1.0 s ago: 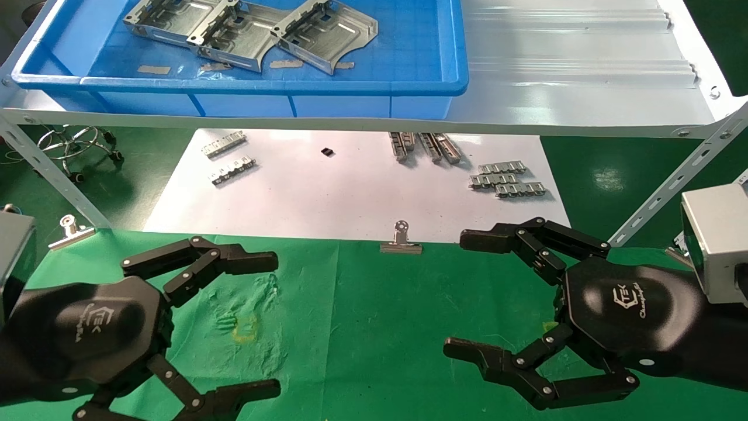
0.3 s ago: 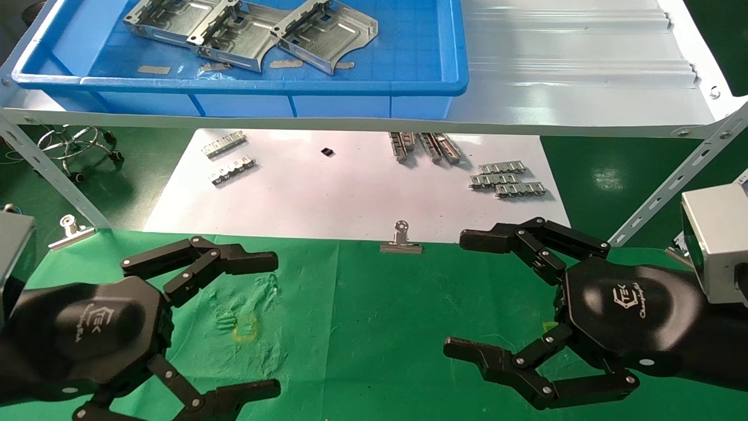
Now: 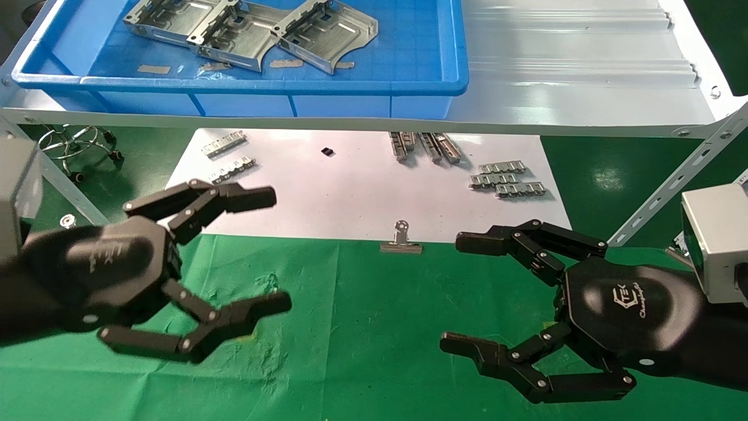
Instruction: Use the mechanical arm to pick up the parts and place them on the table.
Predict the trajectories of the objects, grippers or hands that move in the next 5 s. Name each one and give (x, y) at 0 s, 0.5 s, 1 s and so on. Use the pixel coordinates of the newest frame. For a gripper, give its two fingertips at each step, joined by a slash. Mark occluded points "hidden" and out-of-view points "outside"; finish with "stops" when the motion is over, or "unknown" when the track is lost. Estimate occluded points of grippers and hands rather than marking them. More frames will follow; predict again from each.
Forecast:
silver metal bracket: (173, 16) (173, 16) (173, 16) (173, 16) (173, 16) (169, 18) (166, 20) hidden hidden (254, 40) (255, 134)
robot's left gripper: (267, 290)/(258, 207) (286, 103)/(255, 55) (247, 29)/outside (197, 7)/outside (173, 5)/outside (168, 17)/outside (165, 16)/(132, 4) (155, 6)/(143, 1) outside outside (234, 90)/(231, 81)
robot's right gripper: (413, 345)/(425, 247) (405, 328)/(415, 258) (400, 303)/(404, 276) (401, 292)/(402, 286) stops

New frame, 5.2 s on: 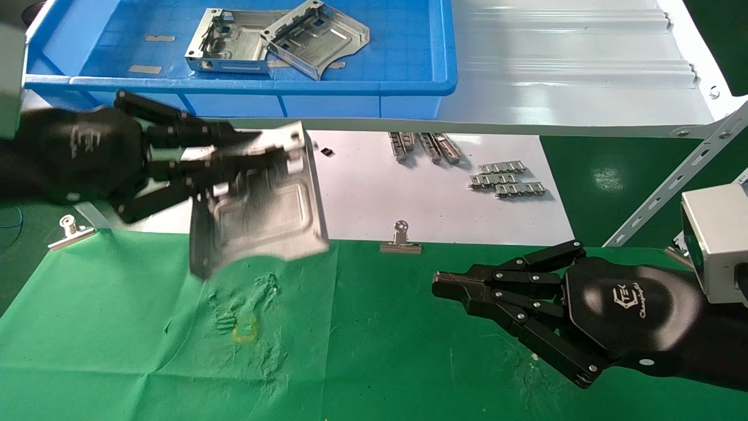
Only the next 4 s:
silver metal bracket: (256, 196) (226, 336) (232, 334) (240, 333) stops
robot's left gripper: (238, 166)/(236, 156) (223, 299)/(224, 290) (232, 311)/(232, 303) (236, 312)/(237, 304) (240, 308)/(241, 289) (251, 323)/(249, 276) (257, 338)/(254, 269) (260, 356)/(257, 273) (254, 387)/(257, 286)
robot's right gripper: (401, 292)/(401, 287) (401, 292)/(401, 287) (401, 292)/(401, 287) (401, 292)/(401, 287) (401, 292)/(401, 287) (400, 295)/(402, 283) (401, 313)/(408, 268) (409, 337)/(420, 252) (415, 348)/(427, 246)

